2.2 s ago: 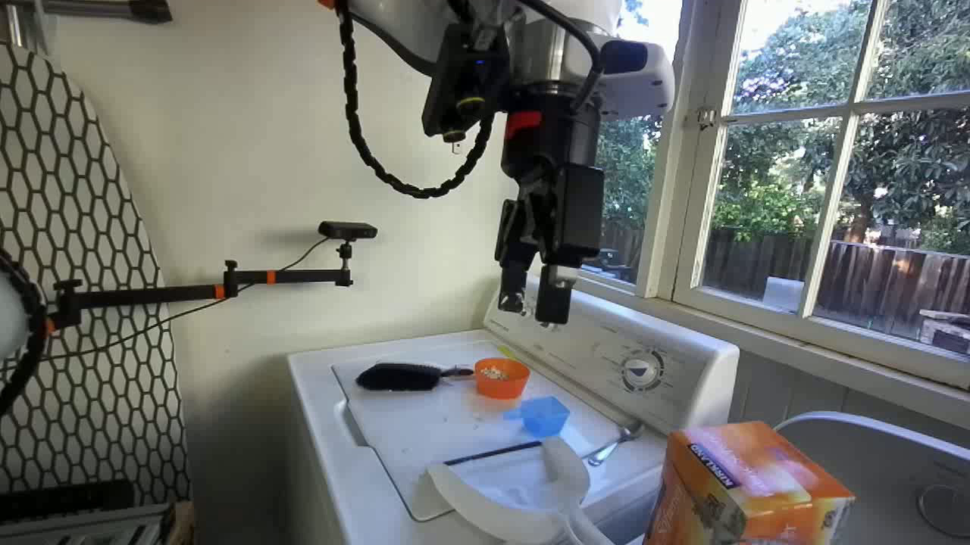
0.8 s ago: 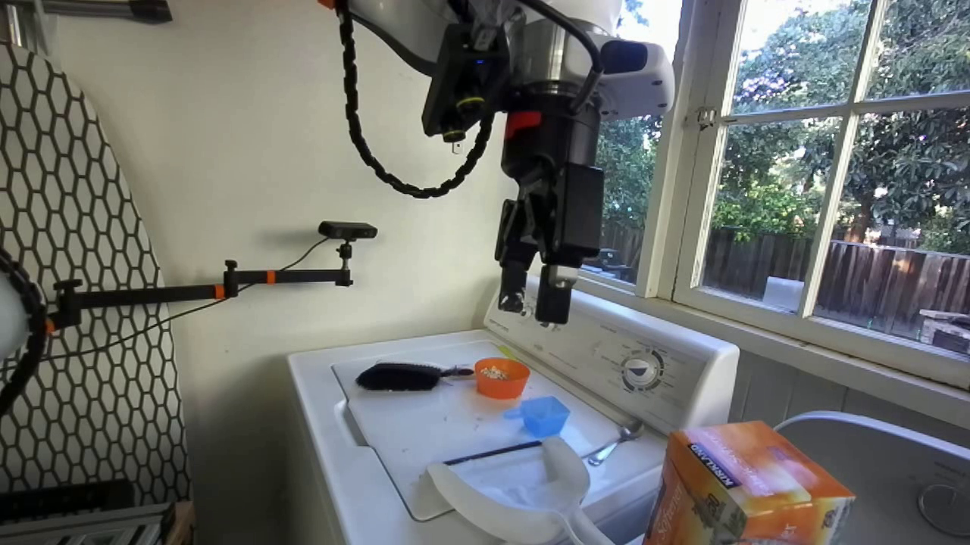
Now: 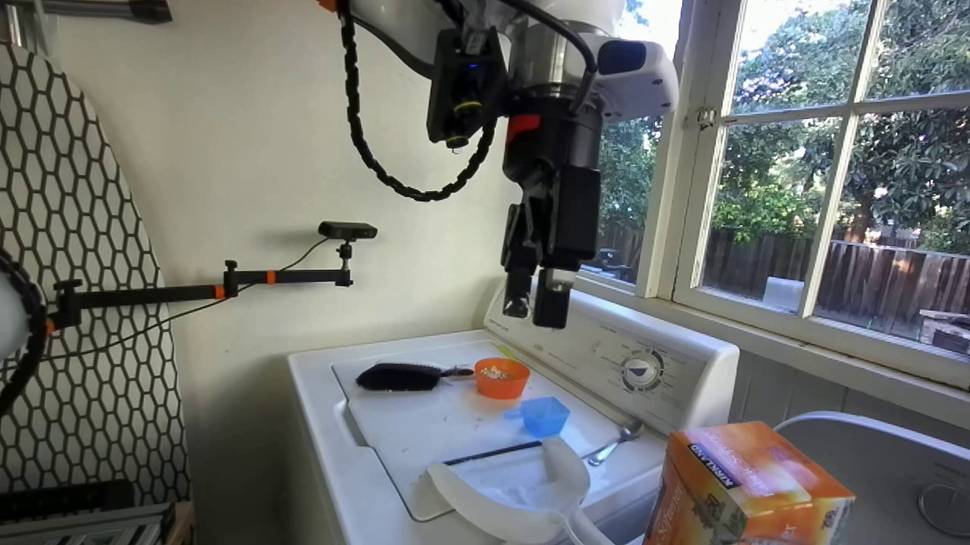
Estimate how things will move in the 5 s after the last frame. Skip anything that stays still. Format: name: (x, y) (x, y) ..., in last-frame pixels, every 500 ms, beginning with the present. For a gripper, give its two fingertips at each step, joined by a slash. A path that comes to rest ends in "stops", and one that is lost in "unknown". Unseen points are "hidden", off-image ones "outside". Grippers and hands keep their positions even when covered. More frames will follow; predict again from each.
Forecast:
gripper: (552, 327)/(516, 319) (478, 430)/(496, 396) (486, 429)/(511, 397) (508, 477)/(557, 436) (521, 521)/(580, 470) (526, 538)/(584, 485) outside/(605, 495) outside/(619, 514) outside/(630, 524) outside/(644, 532) outside/(644, 539)

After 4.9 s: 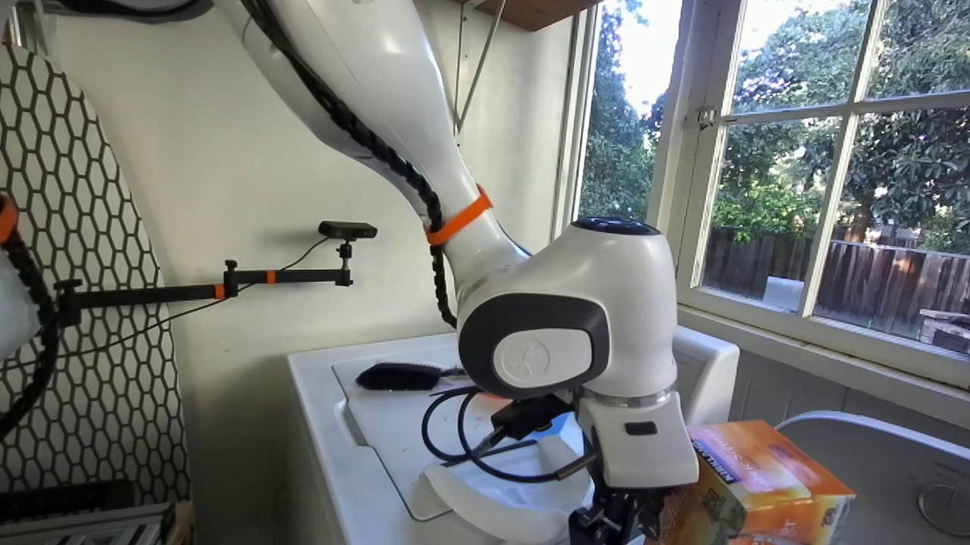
translucent white dustpan: (515, 490) (508, 492) (486, 479) (478, 466) (488, 468) (502, 480) (509, 493) (510, 502) (503, 501) (493, 493) (492, 483)
gripper: outside/(646, 537) outside outside/(599, 528) (549, 524)/(566, 512) (570, 518)/(589, 506) (587, 537)/(608, 525) outside/(619, 540) outside outside outside outside/(603, 533)

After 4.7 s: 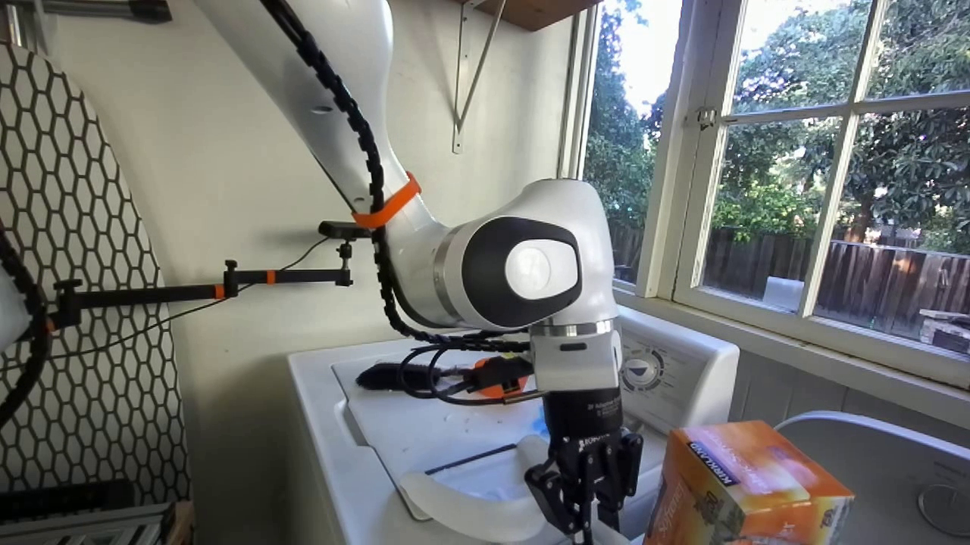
translucent white dustpan: (491, 490) (492, 476) (485, 462) (483, 453) (488, 450) (512, 461) (521, 479) (520, 492) (506, 487) (487, 483) (495, 486)
gripper: outside (574, 533)/(595, 518) (562, 507)/(581, 494) (554, 491)/(571, 478) (560, 486)/(577, 473) (592, 497)/(611, 484) (606, 513)/(628, 500) (611, 533)/(635, 520) (594, 524)/(616, 510) (573, 520)/(595, 507) (573, 515)/(596, 502)

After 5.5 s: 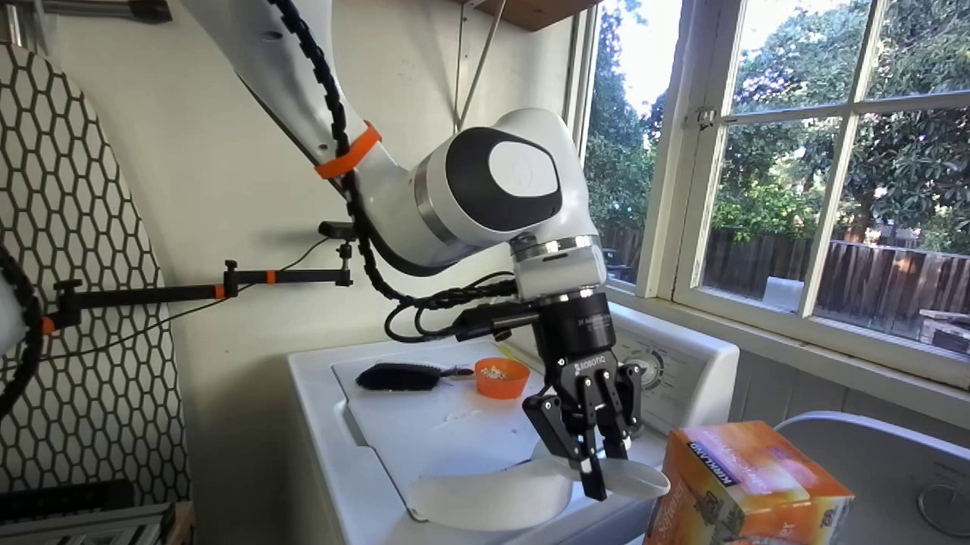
translucent white dustpan: (509, 490) (498, 484) (487, 478) (479, 470) (475, 462) (478, 464) (485, 472) (483, 462) (482, 454) (491, 463) (502, 471)
gripper: (599, 497)/(621, 482) (593, 497)/(614, 482) (576, 493)/(596, 479) (558, 494)/(578, 482) (541, 492)/(562, 482) (552, 515)/(574, 504) (563, 527)/(587, 517) (553, 510)/(574, 500) (549, 492)/(569, 483) (559, 502)/(579, 492) (580, 520)/(603, 510)

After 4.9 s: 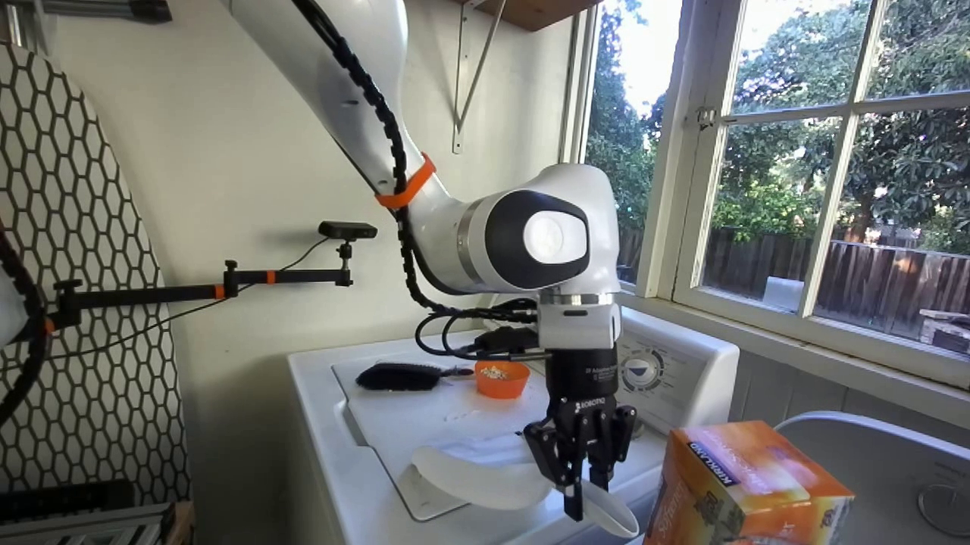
translucent white dustpan: (499, 469) (511, 477) (514, 475) (514, 471) (523, 459) (515, 447) (507, 436) (509, 437) (518, 454) (528, 474) (529, 490)
gripper: (576, 517)/(598, 507) (595, 522)/(620, 512) (592, 518)/(614, 508) (600, 522)/(621, 512) (609, 502)/(627, 492) (598, 473)/(613, 463) (589, 459)/(602, 450) (589, 459)/(603, 450) (611, 484)/(627, 474) (617, 506)/(636, 496) (626, 520)/(647, 509)

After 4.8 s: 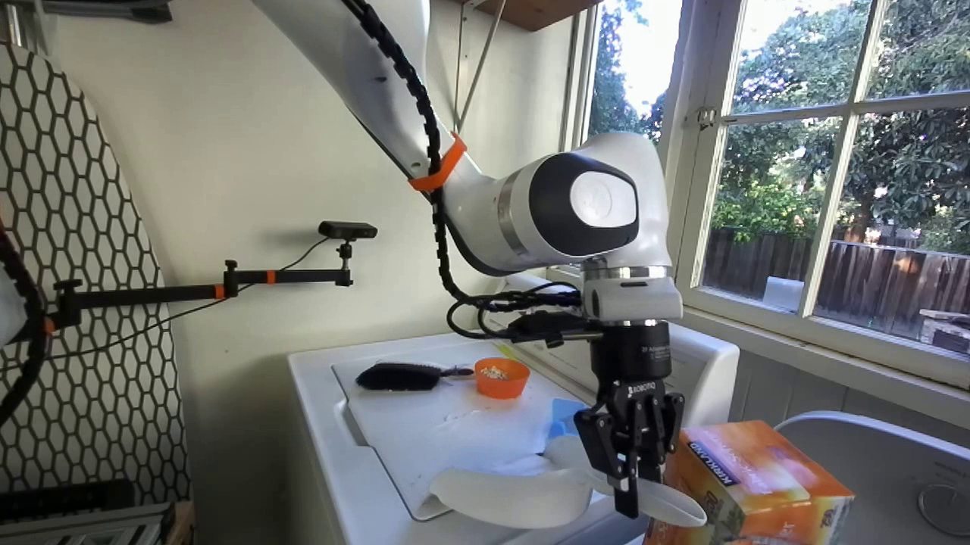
translucent white dustpan: (535, 486) (509, 490) (493, 495) (484, 503) (480, 480) (480, 475) (500, 486) stops
gripper: (630, 515)/(650, 504) (603, 526)/(625, 515) (567, 543)/(592, 534) outside/(594, 538) (556, 528)/(583, 518) (555, 517)/(579, 506) (580, 524)/(606, 512) (583, 524)/(610, 510) (576, 536)/(602, 520) (577, 534)/(603, 519) (589, 526)/(614, 510)

